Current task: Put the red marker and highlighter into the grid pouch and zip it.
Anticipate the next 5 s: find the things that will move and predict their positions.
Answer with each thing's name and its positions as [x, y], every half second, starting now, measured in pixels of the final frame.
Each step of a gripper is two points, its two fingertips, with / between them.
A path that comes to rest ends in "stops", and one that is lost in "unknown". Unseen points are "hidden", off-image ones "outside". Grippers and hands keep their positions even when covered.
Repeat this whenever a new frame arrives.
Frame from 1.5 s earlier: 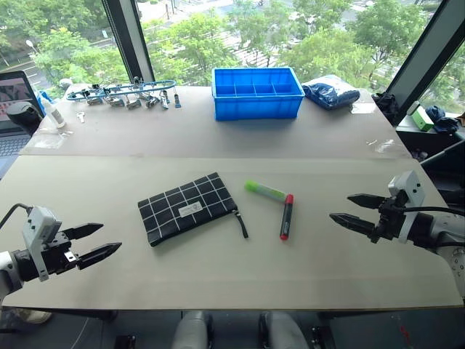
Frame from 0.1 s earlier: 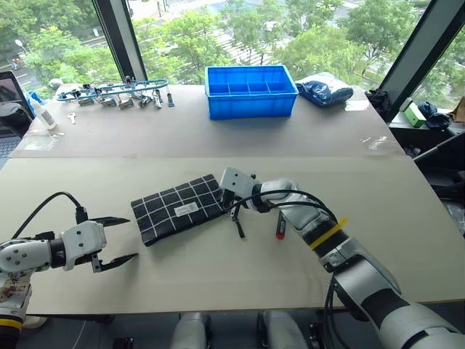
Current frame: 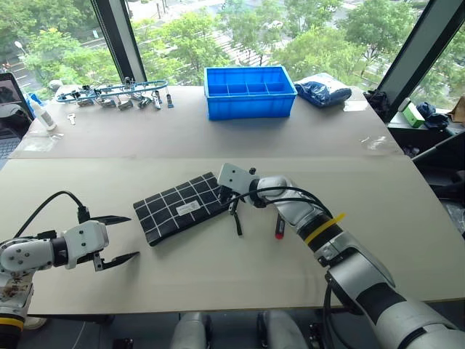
left gripper: [132, 219]/[139, 252] [140, 212]/[147, 246] [149, 206]/[155, 240] [164, 207]/[165, 243] [173, 210]/[171, 246] [166, 210]/[165, 247] [168, 209]/[167, 246] [177, 207]/[181, 241] [190, 210]/[197, 241] [186, 215]/[191, 249] [183, 221]/[187, 247]
right gripper: [220, 196]/[218, 200] [226, 195]/[224, 200] [232, 194]/[229, 199] [236, 194]/[233, 199] [236, 193]/[233, 198] [239, 190]/[229, 198] [232, 199]/[224, 209] [231, 197]/[226, 204] [230, 196]/[227, 201] stops

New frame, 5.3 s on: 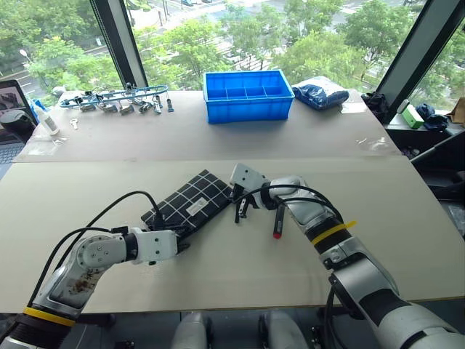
black grid pouch: [187, 208] [189, 202] [191, 195] [193, 190] [195, 191] [197, 191] [202, 191] [207, 191] [210, 191] [211, 191] [196, 190]
left gripper: [188, 228]/[190, 244] [186, 220]/[187, 228] [183, 213]/[183, 216] [181, 209]/[182, 212] [183, 209]/[183, 212] [183, 208]/[184, 212] [186, 207]/[186, 211] [189, 207]/[190, 212] [192, 208]/[193, 213] [193, 209]/[193, 214] [178, 209]/[179, 213]
right gripper: [231, 194]/[228, 199] [233, 191]/[229, 196] [245, 187]/[237, 194] [255, 182]/[241, 193] [245, 182]/[231, 192] [232, 186]/[225, 191] [212, 198]/[208, 202] [215, 199]/[208, 211] [255, 186]/[243, 198] [281, 195]/[263, 202] [287, 202]/[270, 206]

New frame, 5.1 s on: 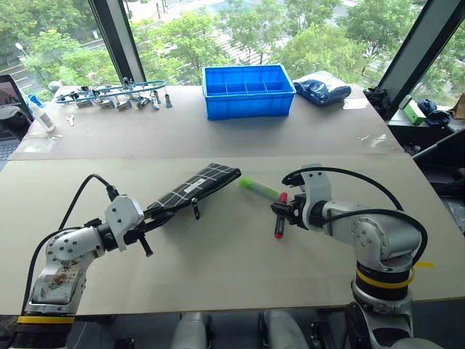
black grid pouch: [192, 190] [193, 191] [195, 192] [195, 190] [201, 190] [202, 191] [198, 191] [204, 193] [207, 193] stops
red and black marker: [281, 216] [288, 217] [294, 217] [310, 170] [264, 174] [253, 175] [237, 187] hidden hidden hidden hidden
left gripper: [174, 209]/[175, 213] [173, 208]/[174, 213] [172, 207]/[174, 212] [172, 207]/[174, 212] [176, 204]/[177, 209] [179, 205]/[180, 210] [182, 204]/[183, 208] [185, 201]/[186, 206] [187, 200]/[188, 204] [189, 198]/[190, 204] [190, 196]/[191, 203]
right gripper: [288, 204]/[271, 207] [292, 208]/[278, 212] [296, 212]/[286, 217] [308, 160]/[301, 167] [258, 170]/[257, 179] [247, 171]/[248, 179] [230, 182]/[231, 191] [212, 189]/[213, 197] [210, 185]/[210, 198] [213, 177]/[211, 198] [213, 169]/[210, 198]

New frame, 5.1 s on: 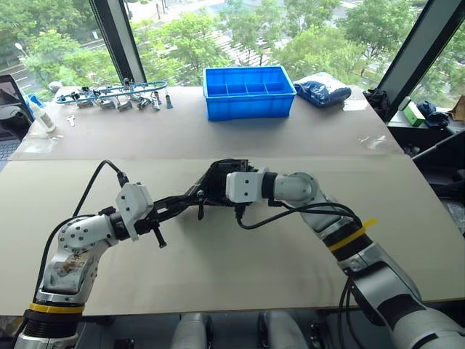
black grid pouch: [207, 189] [208, 184] [205, 185] [201, 187] [180, 187] [161, 194] [164, 194] [176, 192] [193, 189] [201, 189] [207, 189]
green highlighter: hidden [222, 171] [222, 171] [222, 171] [222, 171] [222, 171] [225, 166] [251, 139] [257, 152] hidden hidden
left gripper: [189, 196]/[190, 203] [190, 204]/[191, 209] [187, 203]/[189, 208] [177, 197]/[179, 203] [152, 195]/[155, 202] [134, 205]/[137, 211] [139, 206]/[142, 212] [156, 205]/[158, 210] [171, 203]/[174, 208] [180, 201]/[182, 207] [185, 201]/[187, 207]
right gripper: [210, 167]/[207, 198] [222, 157]/[219, 180] [243, 155]/[240, 165] [261, 151]/[249, 174] [239, 159]/[227, 182] [230, 163]/[219, 179] [239, 163]/[228, 176] [269, 142]/[261, 154] [275, 145]/[274, 159] [257, 156]/[259, 173] [237, 165]/[240, 184]

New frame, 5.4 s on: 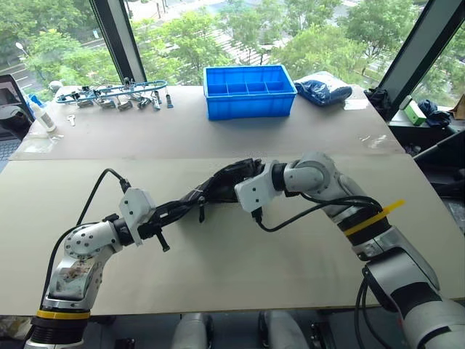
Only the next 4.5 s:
black grid pouch: [211, 188] [213, 188] [216, 190] [221, 191] [225, 194] [229, 195] [226, 193] [224, 191] [230, 196] [229, 205]
left gripper: [189, 201]/[191, 207] [190, 198]/[192, 203] [193, 197]/[194, 202] [196, 197]/[198, 202] [197, 198]/[199, 203] [198, 199]/[200, 204] [198, 197]/[199, 202] [197, 193]/[198, 198] [206, 210]/[207, 215] [190, 192]/[200, 226]
right gripper: [220, 172]/[225, 193] [258, 186]/[259, 212] [230, 200]/[220, 218] [225, 201]/[215, 214] [241, 197]/[235, 205] [269, 191]/[265, 196] [285, 184]/[276, 196] [297, 180]/[282, 199] [331, 189]/[319, 207] [323, 190]/[311, 210]

